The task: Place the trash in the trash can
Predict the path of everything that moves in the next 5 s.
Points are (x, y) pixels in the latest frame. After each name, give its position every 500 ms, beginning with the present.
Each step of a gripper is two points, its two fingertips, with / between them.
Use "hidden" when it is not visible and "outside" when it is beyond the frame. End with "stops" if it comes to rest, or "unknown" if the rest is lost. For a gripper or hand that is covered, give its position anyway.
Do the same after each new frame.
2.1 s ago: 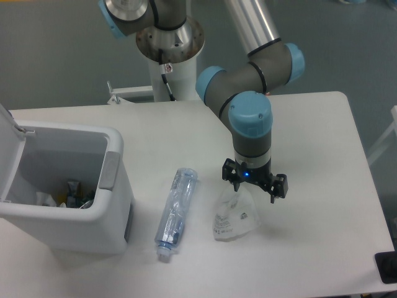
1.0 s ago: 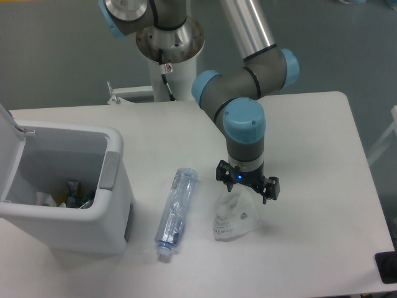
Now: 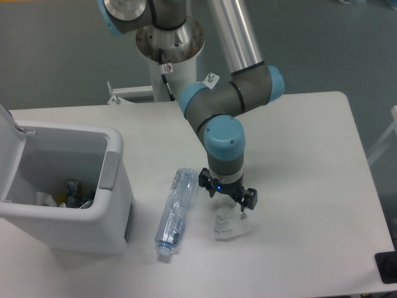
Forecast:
white plastic wrapper: (234, 218) (234, 222) (230, 227) (225, 233) (177, 209) (116, 182) (64, 176) (84, 206) stops
black two-finger gripper: (212, 197)/(243, 212) (219, 204)/(235, 211) (223, 210)/(229, 213) (221, 215)/(225, 217) (179, 193)/(182, 195) (122, 167)/(125, 169) (62, 150)/(73, 156) (46, 142)/(87, 166) (118, 192)/(172, 214) (163, 238)/(210, 251) (176, 249)/(216, 255)

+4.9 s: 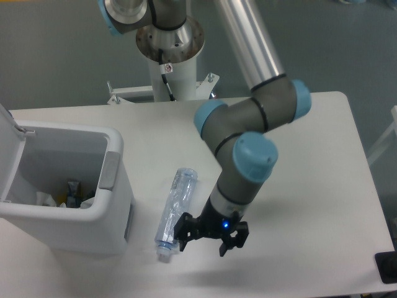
clear plastic bottle: (176, 212) (176, 212) (177, 213) (179, 213) (184, 213) (205, 225) (210, 210) (135, 177) (56, 162) (32, 175) (56, 173)
black two-finger gripper: (181, 250)/(221, 256) (159, 245)/(196, 252) (161, 245)/(194, 251) (164, 245)/(192, 251) (169, 245)/(194, 251) (192, 258)/(223, 265) (198, 232)/(234, 247) (107, 186)/(147, 213) (21, 161)/(60, 197) (1, 162)/(20, 207) (16, 165)/(55, 214)

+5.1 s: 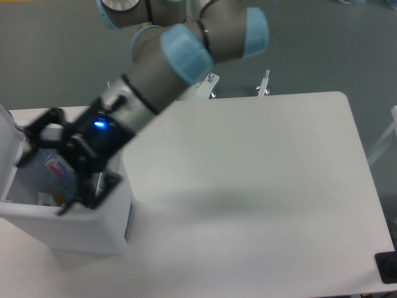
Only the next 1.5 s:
black two-finger gripper: (18, 166)/(60, 214) (163, 190)/(210, 218) (241, 189)/(284, 204) (266, 178)/(306, 189)

